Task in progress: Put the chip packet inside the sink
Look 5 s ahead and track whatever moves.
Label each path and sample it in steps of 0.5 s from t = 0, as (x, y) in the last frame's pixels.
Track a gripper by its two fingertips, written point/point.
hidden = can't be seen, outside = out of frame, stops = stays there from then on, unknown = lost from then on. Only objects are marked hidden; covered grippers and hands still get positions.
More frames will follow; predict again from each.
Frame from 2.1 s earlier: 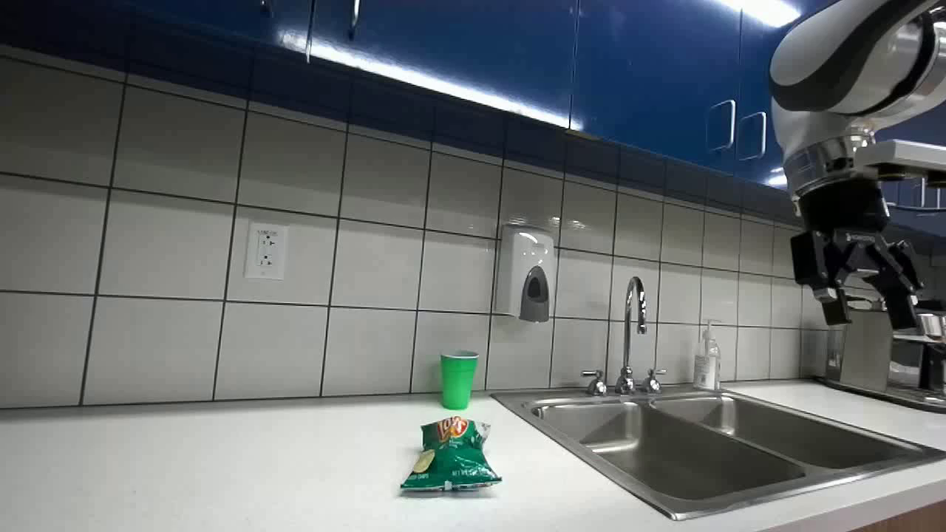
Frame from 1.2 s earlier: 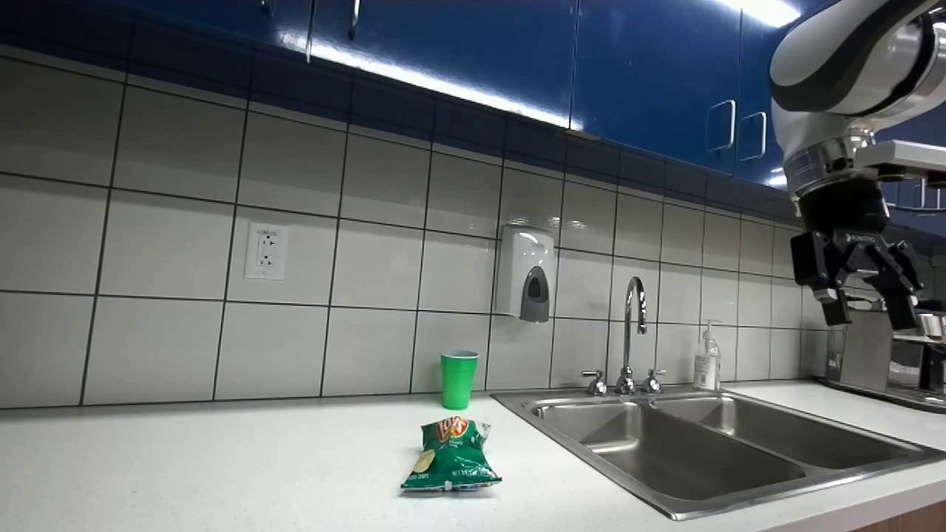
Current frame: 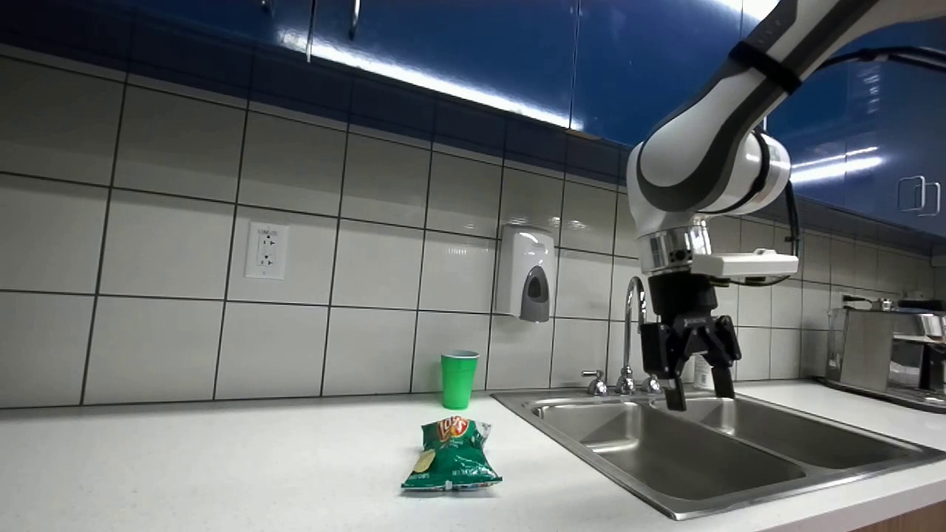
green chip packet: (451, 455) (451, 455) (451, 455) (451, 455) (451, 455) (451, 455) (451, 455) (450, 456) (453, 451) (461, 435) (475, 405)
gripper: (722, 397)/(681, 409) (650, 407)/(601, 421) (583, 415)/(529, 426) (527, 424)/(472, 430) (492, 414)/(436, 416) (478, 426)/(422, 427) (464, 432)/(430, 433) (447, 433)/(447, 433) (454, 432)/(453, 432) (454, 411)/(453, 411) (474, 385)/(473, 385)

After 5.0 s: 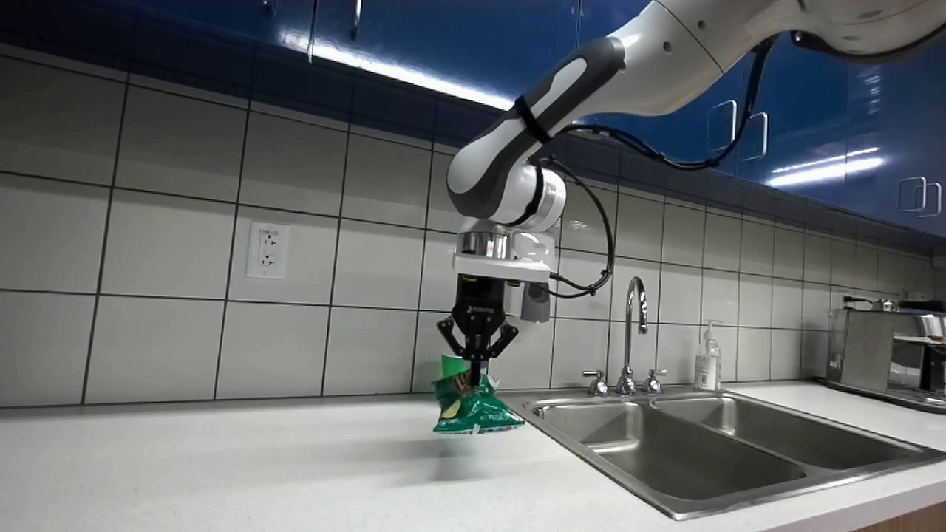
green chip packet: (475, 405) (530, 414) (577, 412) (619, 412) (661, 418) (700, 427) (712, 442) (708, 455) (704, 468) (701, 482) (702, 496)
gripper: (474, 385)/(473, 385) (533, 396)/(532, 396) (576, 394)/(576, 394) (617, 392)/(616, 391) (661, 397)/(660, 397) (704, 407)/(704, 407) (713, 423)/(713, 423) (708, 436)/(708, 436) (706, 452)/(706, 452) (707, 464)/(707, 464) (714, 479)/(714, 479)

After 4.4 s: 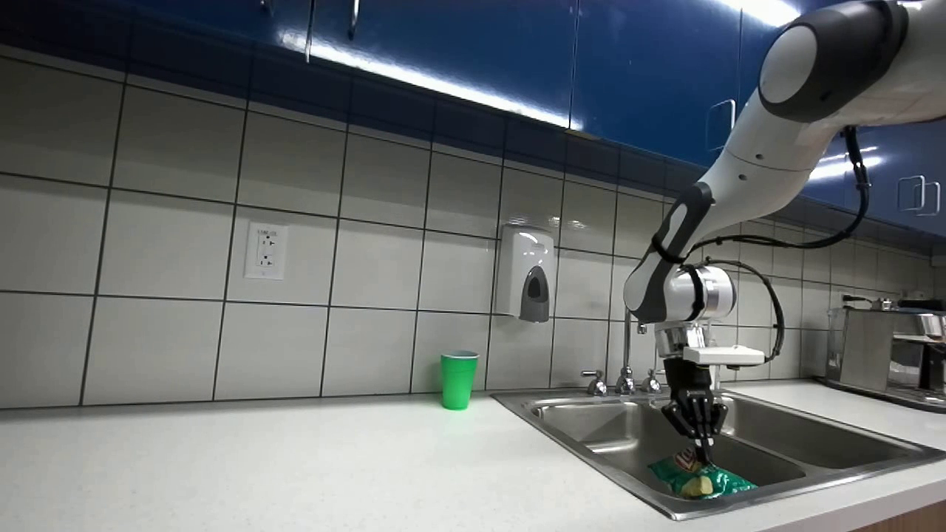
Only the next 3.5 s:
green chip packet: (701, 479) (702, 493) (704, 507) stops
gripper: (707, 461)/(706, 461) (713, 476)/(712, 476) (717, 492)/(717, 492) (725, 490)/(708, 493) (719, 461)/(684, 465) (696, 439)/(662, 442) (661, 425)/(626, 428) (656, 421)/(620, 423)

